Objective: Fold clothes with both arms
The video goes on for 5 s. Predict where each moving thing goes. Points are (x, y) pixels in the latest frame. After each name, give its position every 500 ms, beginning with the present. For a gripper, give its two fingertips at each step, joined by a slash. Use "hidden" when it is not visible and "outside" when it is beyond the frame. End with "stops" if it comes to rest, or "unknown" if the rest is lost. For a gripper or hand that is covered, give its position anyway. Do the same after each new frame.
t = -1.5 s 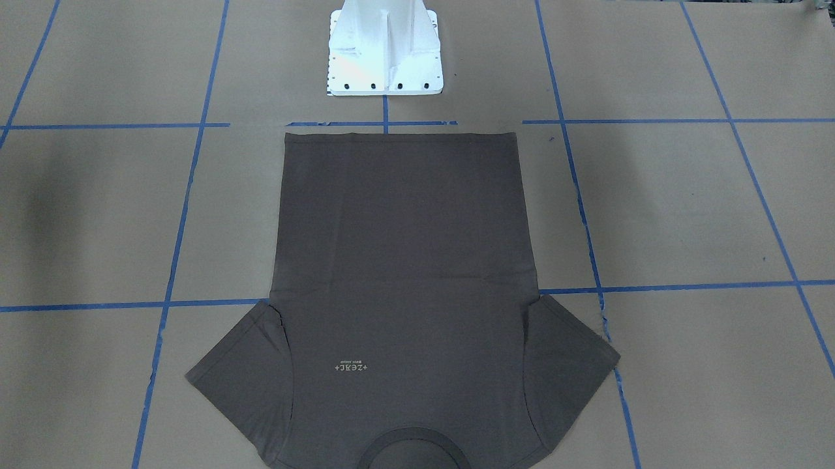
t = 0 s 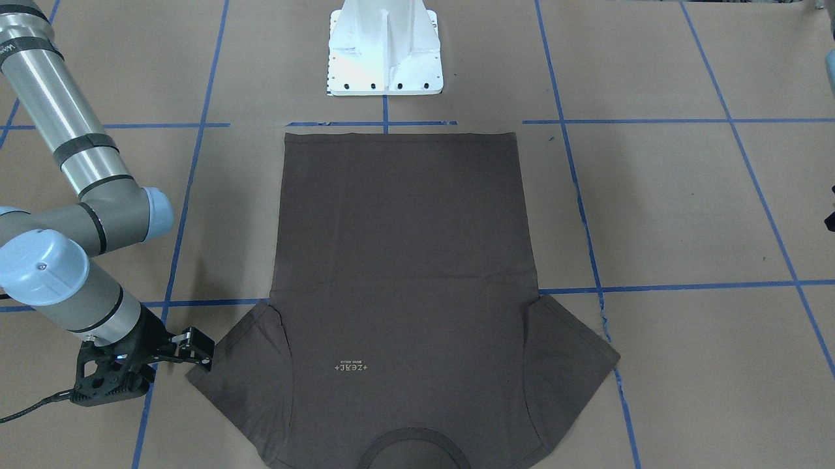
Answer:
robot's left gripper: outside/(831, 229) outside/(832, 230) outside/(832, 230) outside/(832, 231) outside/(833, 231) outside/(833, 232) outside/(833, 233) outside/(833, 234) outside/(785, 251) (712, 298)/(661, 293) (663, 347)/(616, 347)
robot's right gripper: (214, 368)/(162, 378) (219, 368)/(172, 376) (216, 373)/(185, 379) (214, 380)/(213, 380) (265, 370)/(264, 370) (316, 357)/(315, 357) (339, 367)/(338, 368) (357, 365)/(332, 372) (350, 331)/(295, 342) (259, 266)/(200, 276) (215, 236)/(155, 250)

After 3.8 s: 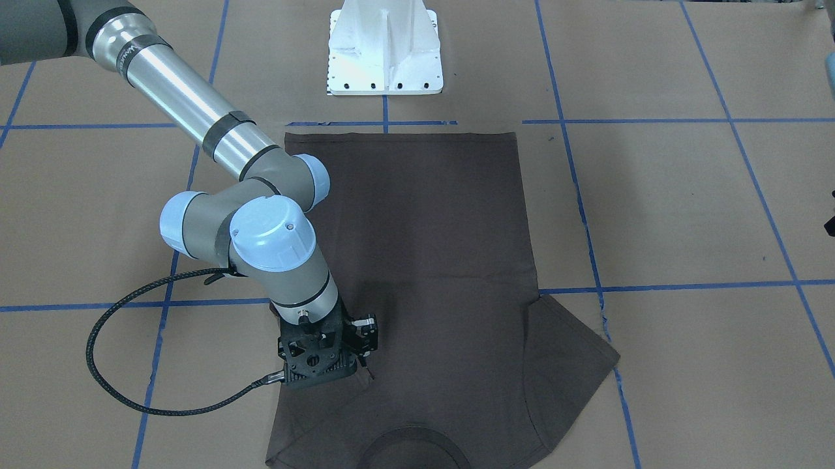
robot's left gripper: outside/(816, 242) (756, 284)/(701, 275) (675, 333)/(627, 331) (644, 358)/(598, 360) (636, 363)/(590, 366) (637, 363)/(592, 367) (625, 368)/(599, 370) (609, 370)/(608, 371) (574, 368)/(573, 368) (492, 368)/(491, 369) (454, 368)/(453, 368)
robot's right gripper: (364, 350)/(319, 361) (294, 289)/(237, 298) (219, 239)/(159, 253) (220, 234)/(160, 247) (229, 234)/(171, 248) (231, 234)/(172, 248) (232, 234)/(173, 248) (231, 235)/(173, 249) (230, 237)/(171, 251) stops

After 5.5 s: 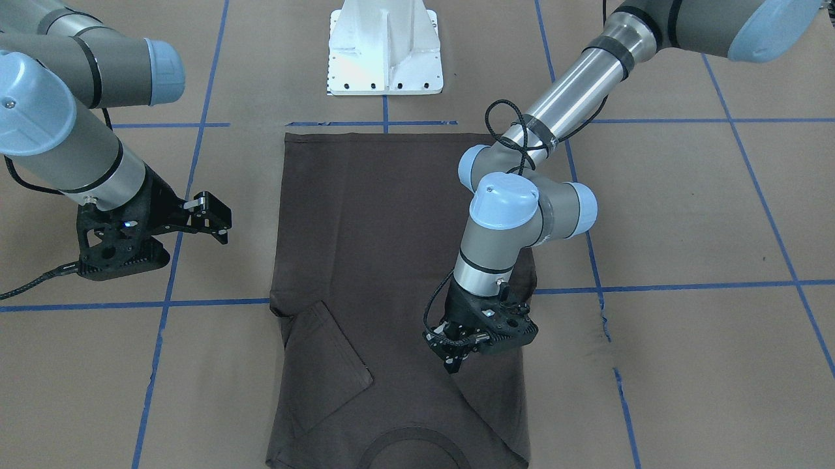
robot's left gripper: (451, 368)/(436, 371) (485, 296)/(439, 300) (549, 207)/(502, 204) (571, 184)/(524, 181) (570, 180)/(523, 176) (569, 179)/(522, 175) (570, 179)/(523, 176) (569, 179)/(522, 176) (569, 180)/(522, 177) (569, 181)/(522, 178) (577, 164)/(535, 166)
robot's right gripper: (224, 239)/(165, 252) (233, 225)/(177, 234) (281, 175)/(237, 175) (313, 128)/(274, 126) (311, 132)/(273, 128) (306, 143)/(268, 139) (306, 142)/(270, 138) (307, 141)/(273, 137) (296, 140)/(287, 139) (291, 140)/(291, 140) (289, 141)/(288, 141)

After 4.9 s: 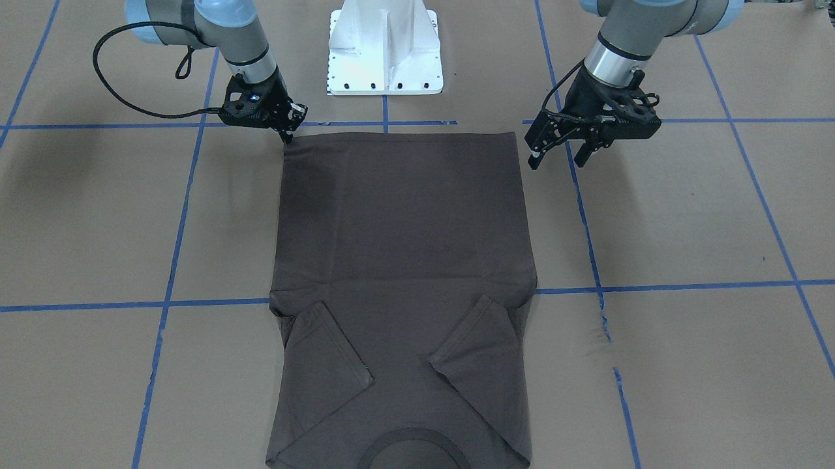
dark brown T-shirt: (403, 306) (403, 306) (403, 306) (403, 306) (403, 306) (403, 306) (403, 306) (403, 306) (403, 300) (400, 278) (395, 253)
robot's left gripper: (575, 168)/(532, 169) (564, 145)/(527, 152) (536, 141)/(505, 151) (527, 136)/(496, 147) (526, 135)/(498, 146) (523, 138)/(502, 146) (515, 141)/(506, 145) (508, 142)/(507, 142) (507, 129)/(506, 129) (493, 71)/(492, 71) (490, 51)/(489, 51)
robot's right gripper: (289, 141)/(288, 141) (288, 140)/(287, 140) (291, 140)/(290, 140) (294, 139)/(293, 139) (294, 139)/(293, 139) (293, 140)/(292, 140) (293, 139)/(292, 139) (293, 140)/(292, 140) (292, 126)/(291, 126) (271, 72)/(270, 72) (253, 57)/(252, 57)

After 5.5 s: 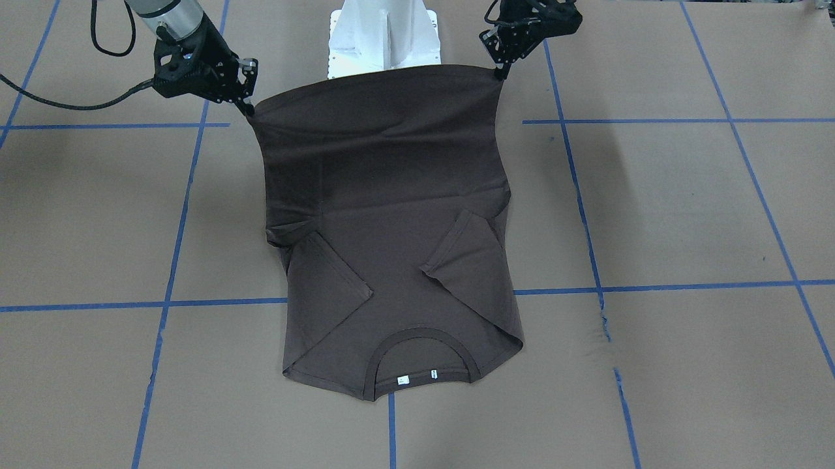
dark brown T-shirt: (391, 229) (395, 272) (397, 283) (398, 290) (399, 293) stops
robot's left gripper: (500, 81)/(499, 81) (524, 154)/(523, 154) (545, 223)/(544, 224) (556, 284)/(555, 284) (563, 320)/(562, 320) (560, 325)/(559, 325) (561, 323)/(548, 328) (568, 310)/(527, 326) (560, 290)/(515, 306) (559, 283)/(513, 299) (558, 281)/(512, 296)
robot's right gripper: (251, 116)/(250, 116) (257, 218)/(256, 218) (251, 298)/(250, 298) (265, 353)/(264, 353) (263, 363)/(262, 363) (265, 365)/(264, 365) (273, 361)/(268, 361) (284, 335)/(237, 338) (286, 258)/(240, 262) (300, 241)/(257, 246) (294, 244)/(262, 247)

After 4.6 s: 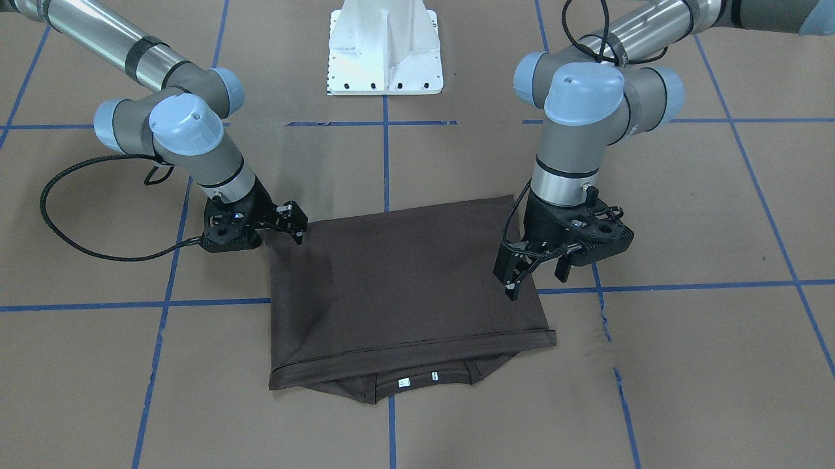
dark brown T-shirt: (402, 297) (402, 297) (402, 297) (360, 251) (325, 207) (320, 197) (320, 197) (320, 197) (320, 197) (323, 200) (326, 203)
robot's left gripper: (559, 283)/(513, 299) (558, 280)/(511, 296) (557, 280)/(511, 295) (555, 276)/(508, 291) (547, 260)/(500, 273) (520, 223)/(475, 233) (460, 165)/(428, 179) (457, 168)/(430, 182) (461, 178)/(438, 191) (453, 187)/(449, 189) (459, 196)/(458, 197)
robot's right gripper: (299, 242)/(257, 246) (290, 244)/(265, 247) (274, 238)/(273, 238) (248, 168)/(247, 168) (262, 93)/(261, 93) (284, 90)/(260, 95) (286, 108)/(244, 117) (280, 111)/(238, 121) stops

